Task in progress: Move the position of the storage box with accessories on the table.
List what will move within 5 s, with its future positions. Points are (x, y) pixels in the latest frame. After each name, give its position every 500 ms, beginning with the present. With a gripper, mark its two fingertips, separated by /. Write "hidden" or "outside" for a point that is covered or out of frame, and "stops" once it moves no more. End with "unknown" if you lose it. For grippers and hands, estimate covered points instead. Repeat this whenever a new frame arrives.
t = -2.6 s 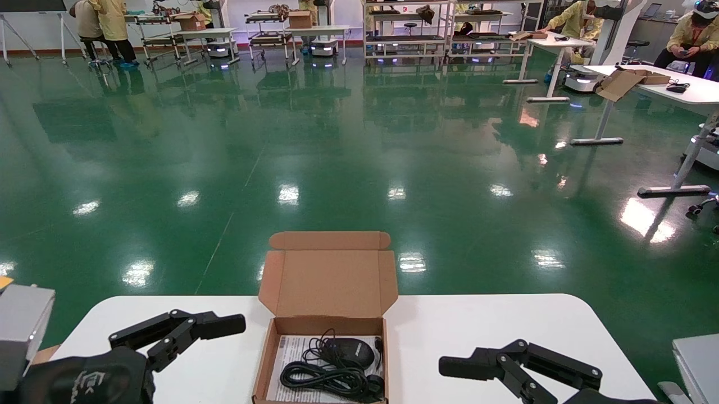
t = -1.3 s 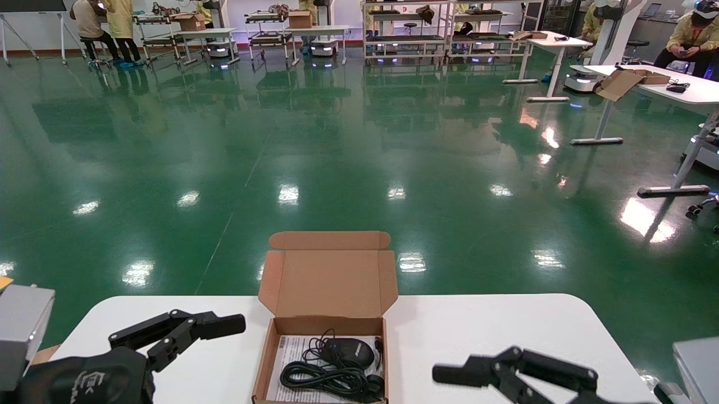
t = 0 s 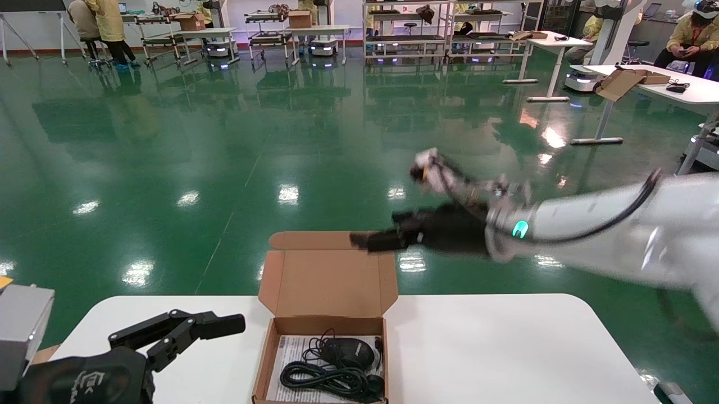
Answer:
open cardboard box with accessories: (326, 322) (326, 322) (326, 322) (326, 322) (326, 322) (326, 322) (326, 322) (326, 322) (326, 323) (326, 305) (359, 259)
robot's right gripper: (360, 233)/(391, 215) (356, 231)/(389, 219) (358, 241)/(393, 236) (347, 284)/(383, 281) (354, 326)/(391, 324) (368, 339)/(404, 340) (368, 342)/(404, 344) (369, 345)/(396, 346) (378, 346)/(389, 347) (385, 330)/(388, 331) (400, 266)/(403, 266)

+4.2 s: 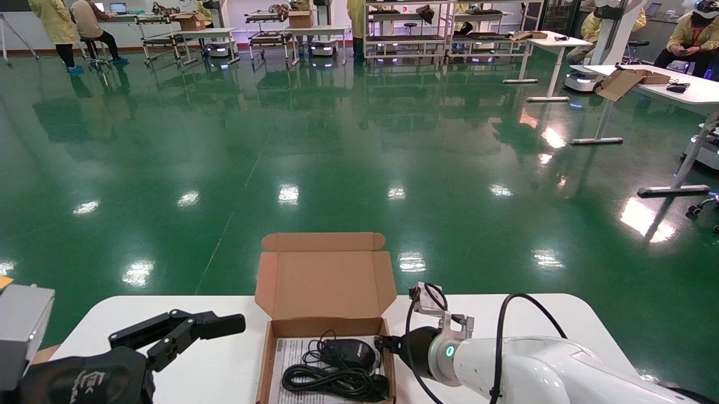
open cardboard box with accessories: (326, 323) (327, 293) (381, 236) (435, 180) (471, 222) (501, 262) (521, 279) (546, 282) (561, 286) (558, 296) (556, 305)
robot's right gripper: (382, 344)/(388, 345) (387, 310)/(389, 311) (419, 233)/(422, 233) (486, 205)/(489, 205) (526, 233)/(529, 233) (554, 271)/(556, 271) (579, 291)/(581, 290) (612, 298)/(614, 298) (621, 299)/(624, 298) (620, 300)/(625, 300) (606, 287)/(626, 285)

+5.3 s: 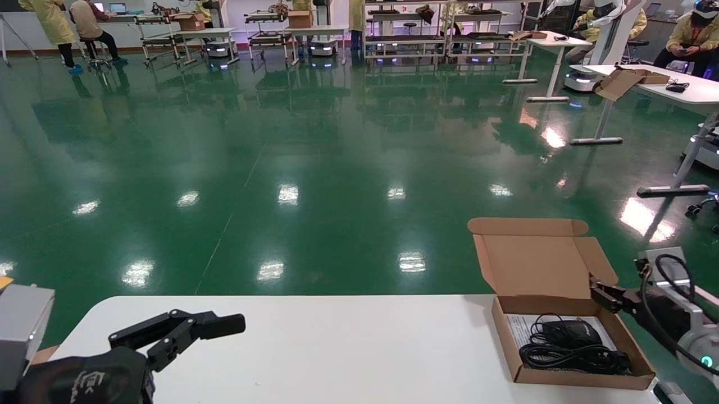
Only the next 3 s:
robot's right gripper: (588, 271)/(619, 267) (566, 200)/(609, 201) (588, 156)/(634, 162) (578, 134)/(625, 133) (542, 125)/(586, 110) (485, 199)/(517, 159) (450, 401)/(459, 307)

